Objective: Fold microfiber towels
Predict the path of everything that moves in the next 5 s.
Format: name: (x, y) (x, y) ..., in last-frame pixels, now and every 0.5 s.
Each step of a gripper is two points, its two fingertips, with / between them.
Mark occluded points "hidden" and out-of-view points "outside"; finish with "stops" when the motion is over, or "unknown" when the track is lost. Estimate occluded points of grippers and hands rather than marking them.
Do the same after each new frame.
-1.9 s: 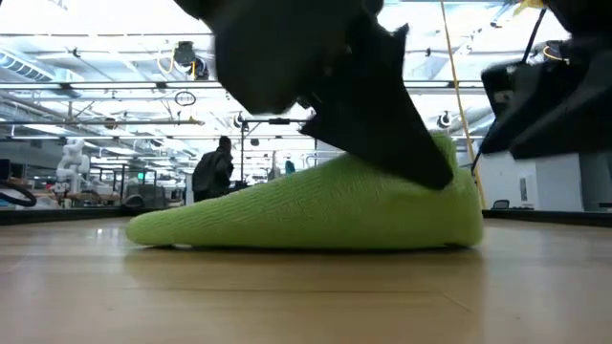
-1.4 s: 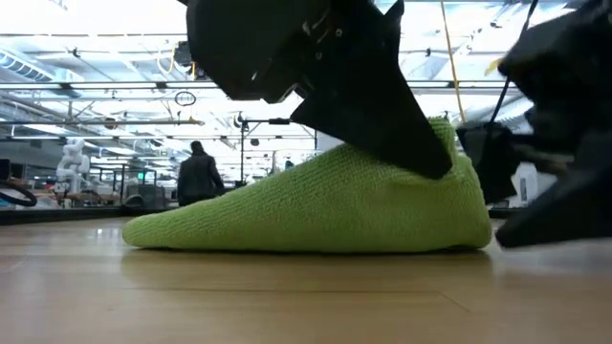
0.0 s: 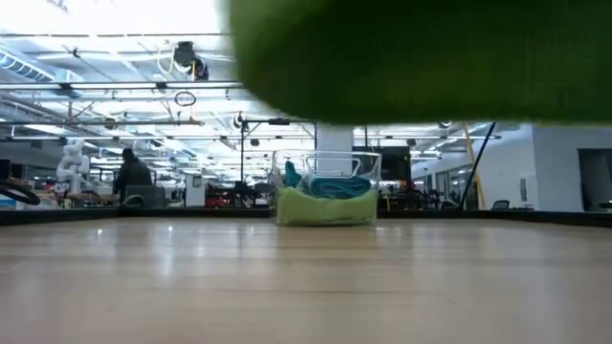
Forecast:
green microfiber towel: (430, 19) (339, 177) (305, 146) (342, 104) (352, 178) (379, 154) (483, 112) (468, 182) (446, 197) (450, 199) (454, 201)
robot's left gripper: outside (321, 51)/(322, 50) (314, 65)/(315, 65) outside (340, 113)/(341, 112) (385, 41)/(385, 40) outside (422, 103)/(424, 103) (374, 147)/(376, 147) (391, 155)/(392, 155) (420, 135)/(422, 135)
robot's right gripper: outside (431, 71)/(430, 73) (381, 135)/(381, 136) outside (418, 162)/(418, 163) (426, 114)/(425, 115) outside (493, 138)/(492, 138) (423, 155)/(422, 155) (445, 195)/(445, 195) (459, 207)/(458, 206)

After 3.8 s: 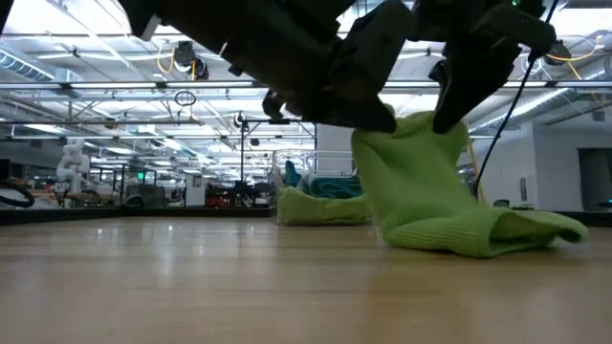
green microfiber towel: (445, 196) (449, 198) (453, 200) (466, 211) (474, 219) (476, 221) (476, 223) (496, 215) (528, 204) (540, 197) (556, 183)
robot's left gripper: (391, 129)/(392, 129) (377, 154)/(378, 155) (412, 140)/(415, 139) (436, 125)/(447, 117) (430, 128)/(453, 113) (459, 135)/(498, 138) (489, 181)/(514, 190) (509, 168)/(511, 168) (571, 89)/(574, 89) (607, 115)/(609, 115) outside
robot's right gripper: (436, 142)/(436, 142) (431, 181)/(430, 181) (455, 205)/(454, 205) (471, 215)/(465, 214) (531, 170)/(492, 182) (500, 156)/(478, 167) (536, 116)/(516, 132) (570, 225)/(561, 227) (539, 275)/(536, 275) (522, 198)/(519, 199) outside

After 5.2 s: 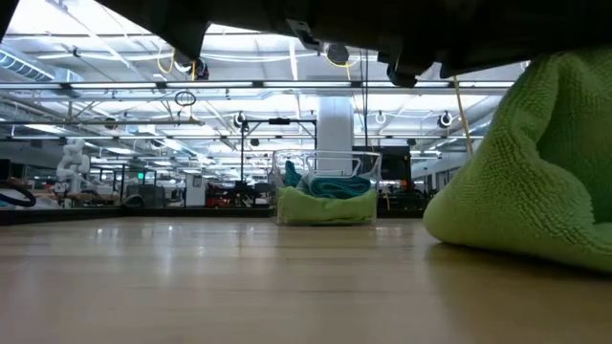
green microfiber towel: (564, 177) (558, 199) (555, 212) (549, 214) (522, 220) (516, 222) (489, 221) (470, 220) (474, 220) stops
robot's left gripper: outside outside (575, 27)/outside (465, 95)/(523, 62) (457, 99)/(509, 78) (429, 146)/(454, 150) (423, 151)/(446, 157) (386, 167)/(406, 179) (355, 242)/(374, 248) (366, 251)/(378, 248) (345, 110)/(359, 94)
robot's right gripper: outside outside outside (559, 227)/(555, 226) (493, 181)/(491, 181) outside/(606, 115) (582, 236)/(577, 236) outside (554, 253)/(551, 252) (537, 254)/(534, 253) (575, 199)/(571, 200)

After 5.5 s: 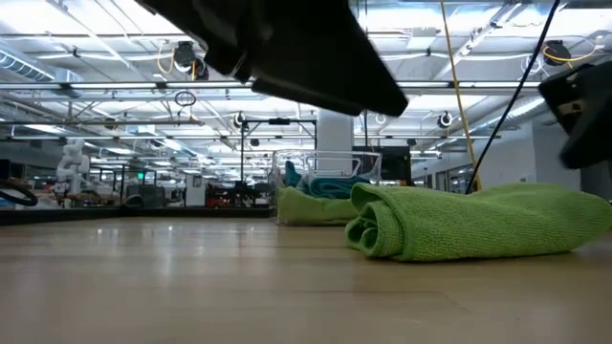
green microfiber towel: (475, 221) (459, 222) (428, 218) (403, 183) (367, 118) (339, 112) (332, 133) (325, 155) (331, 158) (331, 162) (328, 166)
robot's left gripper: (364, 107)/(402, 106) (355, 116)/(389, 122) (379, 101)/(416, 101) (380, 123)/(416, 142) (250, 51)/(267, 56) (218, 63)/(231, 66) (220, 66)/(232, 71) (221, 67)/(233, 72) (220, 71)/(231, 75) (220, 71)/(231, 76) (223, 75)/(235, 80)
robot's right gripper: outside/(570, 176) (513, 263)/(466, 232) (447, 277)/(445, 275) (400, 195)/(399, 196) (370, 97)/(370, 97) (331, 87)/(332, 87) (320, 140)/(320, 139) (322, 149)/(323, 147) (334, 135)/(334, 139) (344, 118)/(345, 125) (342, 162)/(342, 162)

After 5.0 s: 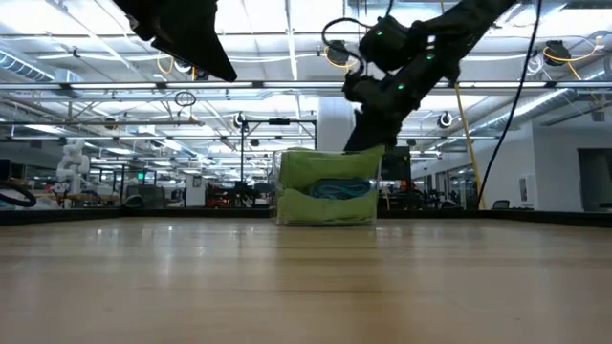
robot's left gripper: (223, 75)/(235, 80) (222, 77)/(234, 82) (225, 78)/(236, 82) (231, 75)/(242, 79) (233, 74)/(244, 77) (235, 72)/(246, 76) (190, 55)/(201, 57) (208, 79)/(208, 78) (209, 76)/(208, 76) (162, 68)/(160, 67) (124, 52)/(124, 52)
robot's right gripper: (342, 162)/(342, 162) (324, 183)/(325, 183) (313, 169)/(313, 169) (317, 175)/(318, 175) (351, 165)/(352, 165) (343, 173)/(343, 173) (370, 78)/(370, 78) (411, 50)/(410, 50) (452, 54)/(452, 54) (479, 80)/(478, 81) (486, 65)/(485, 65)

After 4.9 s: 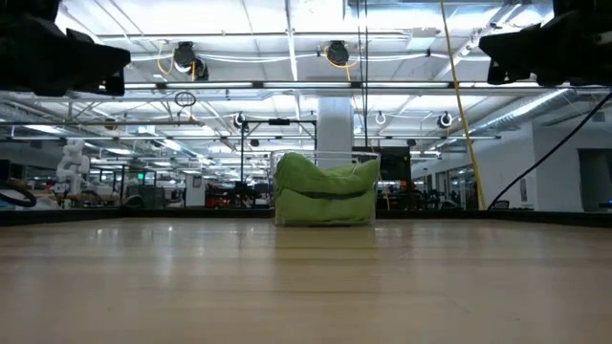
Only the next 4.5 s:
robot's left gripper: (127, 54)/(125, 53) (117, 55)/(116, 55) (109, 61)/(108, 61) (120, 58)/(120, 58) (132, 68)/(131, 68) (137, 79)/(137, 79) (143, 97)/(142, 97) (141, 81)/(141, 81) stops
robot's right gripper: (484, 66)/(484, 66) (499, 68)/(498, 68) (510, 72)/(509, 72) (512, 84)/(511, 84) (491, 96)/(491, 96) stops

